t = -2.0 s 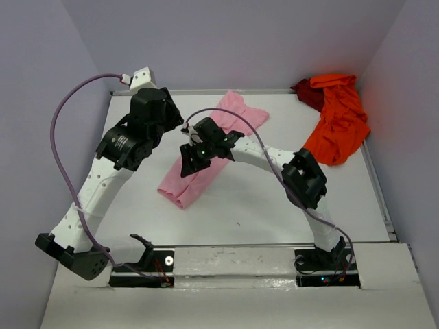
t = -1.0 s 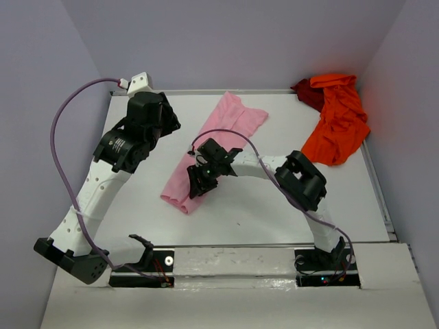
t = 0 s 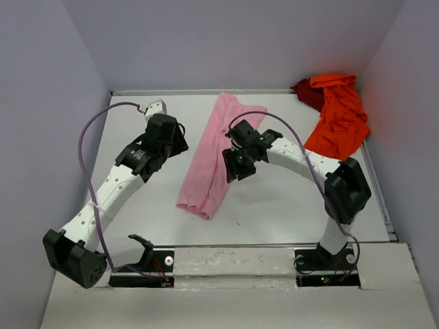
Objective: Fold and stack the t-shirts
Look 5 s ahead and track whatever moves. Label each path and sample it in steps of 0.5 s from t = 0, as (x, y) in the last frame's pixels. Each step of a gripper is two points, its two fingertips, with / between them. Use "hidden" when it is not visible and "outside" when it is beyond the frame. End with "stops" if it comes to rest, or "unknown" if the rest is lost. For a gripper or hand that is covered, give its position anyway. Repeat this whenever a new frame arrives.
pink t-shirt: (217, 155) (217, 156) (217, 159) (218, 160) (218, 161) (226, 158) (235, 151) stops
left gripper: (188, 148)/(171, 156) (185, 120)/(169, 128) (186, 121)/(169, 129) (186, 122)/(169, 130) (186, 123)/(170, 132) (187, 124)/(170, 133) (191, 134)/(173, 142) (193, 144)/(174, 152) (205, 176)/(184, 184) (213, 191)/(192, 198) (217, 201)/(199, 206)
right gripper: (228, 183)/(244, 178) (205, 191)/(220, 184) (192, 205)/(206, 197) (190, 205)/(205, 197) (191, 213)/(205, 205) (209, 212)/(222, 208) (233, 200)/(246, 197) (214, 164)/(232, 159) (248, 206)/(266, 204) (248, 208)/(266, 207) (245, 204)/(263, 203)

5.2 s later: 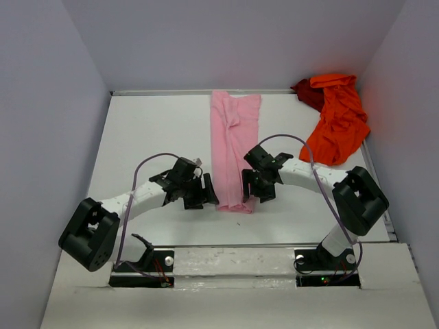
pink t-shirt: (235, 151) (235, 151) (235, 151) (235, 151) (235, 152) (235, 154) (235, 150) (234, 146) (233, 142) stops
left gripper: (219, 204)/(202, 208) (222, 205)/(205, 210) (226, 205)/(212, 208) (225, 206)/(219, 208) (221, 208)/(218, 209) (217, 204)/(214, 205) (219, 193)/(216, 195) (214, 178)/(212, 180) (208, 165)/(205, 166) (212, 156)/(209, 157) (216, 146)/(213, 147)
right gripper: (244, 202)/(261, 202) (244, 203)/(261, 203) (244, 203)/(258, 203) (247, 206)/(254, 206) (249, 207)/(253, 206) (254, 207)/(257, 206) (250, 192)/(253, 192) (248, 176)/(251, 176) (246, 161)/(250, 161) (245, 153)/(249, 154) (246, 147)/(250, 148)

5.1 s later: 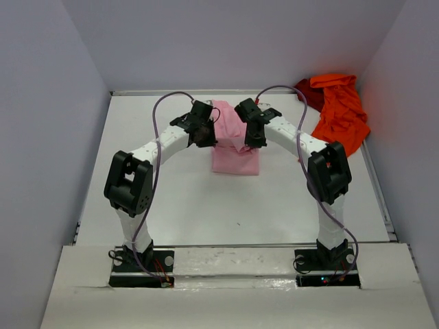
pink t-shirt: (235, 139) (236, 138) (236, 138) (236, 138) (235, 135) (235, 134) (235, 133) (236, 130) stops
left gripper: (217, 144)/(214, 145) (213, 138)/(195, 143) (209, 149)/(190, 155) (207, 151)/(189, 157) (207, 160)/(189, 166) (223, 154)/(204, 161) (233, 155)/(215, 162) (235, 166)/(217, 172) (234, 165)/(217, 171) (236, 153)/(220, 158) (235, 153)/(220, 158)
right gripper: (246, 146)/(250, 147) (244, 138)/(262, 140) (239, 145)/(256, 145) (230, 156)/(243, 155) (225, 145)/(240, 145) (228, 143)/(243, 144) (232, 142)/(246, 143) (235, 139)/(249, 141) (239, 138)/(252, 139) stops

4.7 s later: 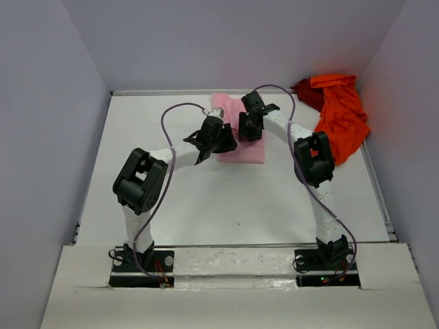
pink t-shirt: (239, 129) (239, 129) (240, 127) (238, 132) (234, 141) (230, 147) stops
left gripper: (237, 147)/(221, 153) (233, 157)/(219, 161) (235, 157)/(222, 161) (237, 166)/(223, 170) (231, 176)/(217, 179) (225, 182)/(209, 186) (223, 185)/(206, 191) (223, 187)/(203, 195) (219, 186)/(200, 194) (220, 181)/(202, 189) (225, 177)/(207, 184)
right gripper: (240, 141)/(252, 141) (240, 141)/(252, 141) (239, 127)/(253, 129) (239, 119)/(255, 121) (243, 117)/(261, 119) (250, 130)/(267, 132) (254, 152)/(270, 155) (258, 171)/(273, 175) (255, 169)/(269, 172) stops

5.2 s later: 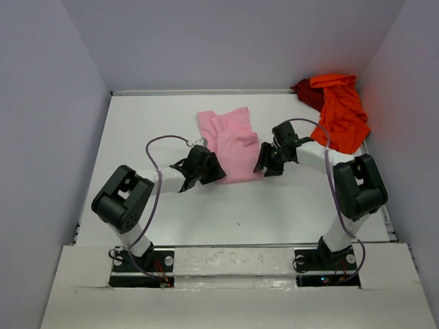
pink t-shirt: (231, 146) (230, 146) (232, 148) (233, 149) (233, 151) (233, 152) (234, 154) (235, 159) (231, 155) (229, 142) (229, 145)
left gripper: (226, 175)/(208, 183) (224, 177)/(210, 183) (220, 181)/(217, 183) (220, 182)/(217, 183) (219, 183)/(216, 184) (218, 183)/(215, 184) (218, 183)/(215, 185) (215, 185)/(212, 186) (212, 177)/(210, 179) (210, 156)/(207, 158) (207, 158)/(204, 160)
right gripper: (254, 173)/(267, 176) (251, 169)/(262, 172) (255, 173)/(259, 173) (255, 177)/(261, 178) (254, 181)/(262, 183) (254, 184)/(262, 187) (256, 186)/(260, 186) (257, 186)/(260, 186) (252, 172)/(255, 172) (247, 152)/(250, 152) (251, 156)/(254, 156)

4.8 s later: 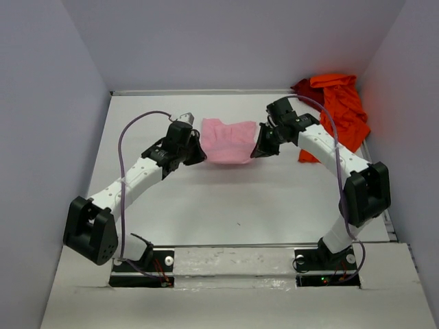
pink t-shirt: (228, 142) (230, 151) (230, 151) (230, 140) (234, 134) (237, 132) (237, 132) (235, 135) (235, 152) (235, 172) (235, 172)
left gripper: (206, 158)/(204, 160) (207, 159)/(205, 161) (205, 149)/(202, 151) (210, 134)/(207, 136) (209, 124)/(198, 130) (210, 129)/(192, 137) (196, 148)/(179, 159) (192, 152)/(176, 163) (194, 152)/(176, 162) stops
right gripper: (250, 157)/(254, 157) (252, 156)/(255, 156) (249, 145)/(252, 146) (248, 142)/(251, 143) (250, 134)/(262, 138) (243, 125)/(260, 130) (225, 125)/(241, 129) (216, 137)/(231, 141) (221, 162)/(234, 164) (222, 182)/(236, 183) (211, 160)/(225, 160)

